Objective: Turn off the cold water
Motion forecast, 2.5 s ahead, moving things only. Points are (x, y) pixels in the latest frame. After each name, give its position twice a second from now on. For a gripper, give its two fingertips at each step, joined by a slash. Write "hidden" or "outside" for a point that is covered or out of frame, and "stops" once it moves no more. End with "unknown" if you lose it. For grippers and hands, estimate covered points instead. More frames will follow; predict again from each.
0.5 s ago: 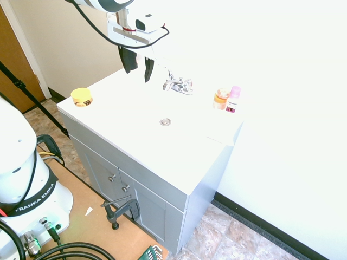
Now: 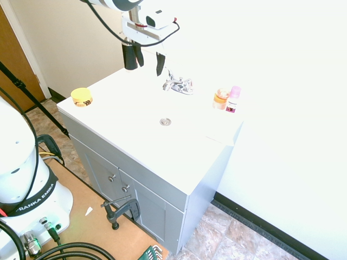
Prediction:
gripper: (165, 68)/(151, 57) (188, 74)/(174, 65) (195, 80)/(181, 73) (199, 84)/(186, 77) (205, 82)/(191, 76) (212, 81)/(198, 75)

